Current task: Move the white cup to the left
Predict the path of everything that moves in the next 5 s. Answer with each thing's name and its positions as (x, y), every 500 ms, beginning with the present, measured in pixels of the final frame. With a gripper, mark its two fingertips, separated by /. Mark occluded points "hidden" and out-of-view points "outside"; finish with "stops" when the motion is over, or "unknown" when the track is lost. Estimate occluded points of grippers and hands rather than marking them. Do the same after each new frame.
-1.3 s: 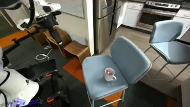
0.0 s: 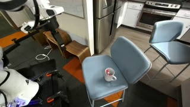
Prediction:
white cup: (110, 75) (110, 75) (110, 75) (110, 75) (110, 75) (110, 75) (110, 75) (109, 74) (108, 73) (104, 66) (101, 63)
gripper: (65, 49)/(61, 44) (81, 59)/(77, 52) (96, 67)/(94, 59) (99, 72)/(101, 65) (102, 75)/(106, 67) (107, 78)/(111, 70) (108, 79)/(111, 73) (109, 78)/(109, 76) (107, 76)/(107, 75) (104, 68)/(104, 67) (101, 66)/(101, 65)

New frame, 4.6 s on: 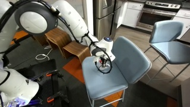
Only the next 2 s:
white cup: (103, 64) (100, 63) (98, 64) stops
gripper: (103, 67)/(103, 66) (100, 66)/(100, 65) (99, 66)/(99, 65) (99, 67)/(98, 64) (102, 66)/(99, 60)

